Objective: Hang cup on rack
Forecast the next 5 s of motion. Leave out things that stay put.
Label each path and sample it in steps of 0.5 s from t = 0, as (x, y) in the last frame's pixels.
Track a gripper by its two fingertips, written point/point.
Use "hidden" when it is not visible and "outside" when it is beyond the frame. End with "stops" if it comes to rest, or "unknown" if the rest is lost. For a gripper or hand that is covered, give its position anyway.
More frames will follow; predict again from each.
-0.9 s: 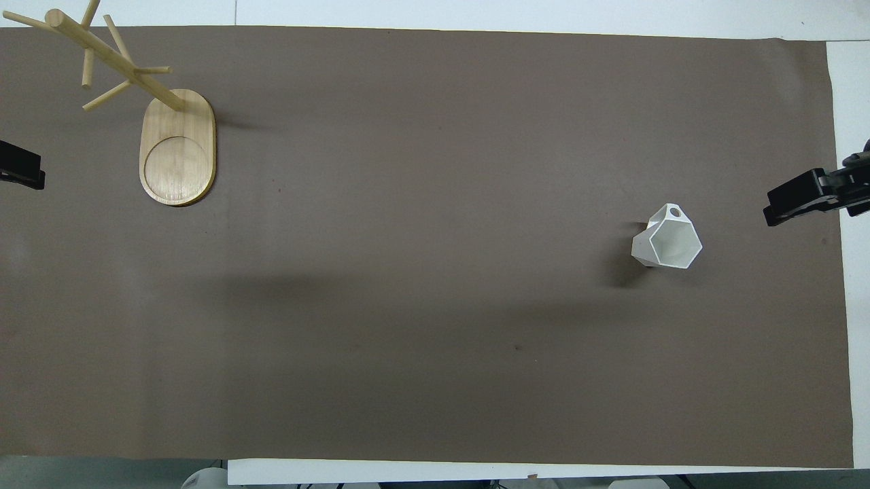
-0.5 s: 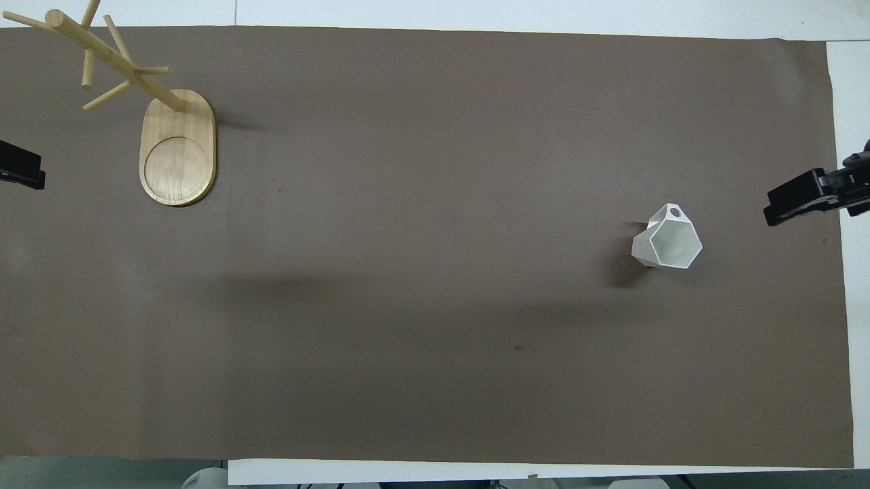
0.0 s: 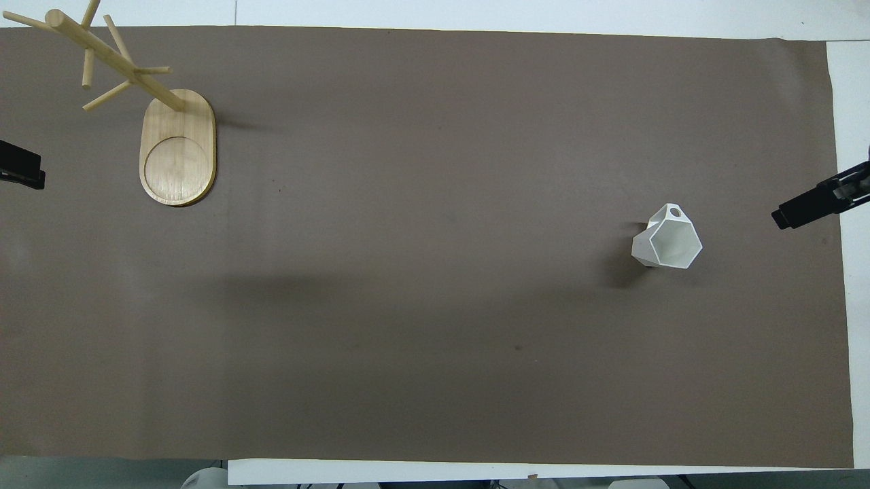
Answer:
white faceted cup: (667, 238) (667, 238) (667, 238) (667, 237) (665, 237) (651, 238) (563, 218) (452, 196) (432, 200) stops
robot's left gripper: (32, 178)/outside (67, 176)/outside (67, 176)/outside (65, 176)/outside (65, 176)/outside (65, 176)/outside (70, 175)/outside (256, 158)/(184, 174) (334, 162)/(264, 172) (392, 185)/(328, 191) (426, 212)/(377, 219)
robot's right gripper: (847, 189)/(782, 218) (837, 173)/(820, 222) (725, 198)/(727, 247) (665, 223)/(668, 271) (659, 218)/(660, 267) (637, 227)/(638, 275) (552, 201)/(555, 243) (444, 183)/(442, 229) (420, 191)/(416, 238) stops

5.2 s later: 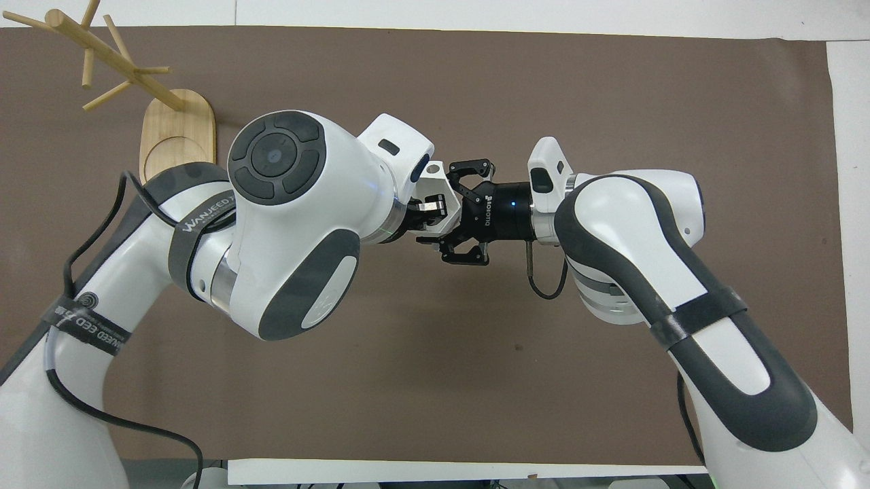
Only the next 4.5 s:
white faceted cup: (430, 201) (429, 201) (417, 195) (333, 141) (252, 86) (215, 86) (190, 87) (177, 91) stops
robot's left gripper: (422, 220)/(396, 226) (410, 221)/(405, 222) (400, 215)/(397, 217) (322, 167)/(319, 169) (242, 110)/(241, 112) (202, 108)/(200, 110) (183, 110)/(182, 112) (169, 114)/(168, 116) (142, 118)/(126, 142) (105, 164)/(59, 196)
robot's right gripper: (423, 190)/(419, 237) (423, 189)/(418, 236) (450, 169)/(446, 229) (631, 186)/(639, 243) (803, 171)/(794, 231) (858, 177)/(804, 215) (867, 203)/(789, 224) (850, 217)/(775, 233) (848, 216)/(771, 230) (843, 217)/(765, 229)

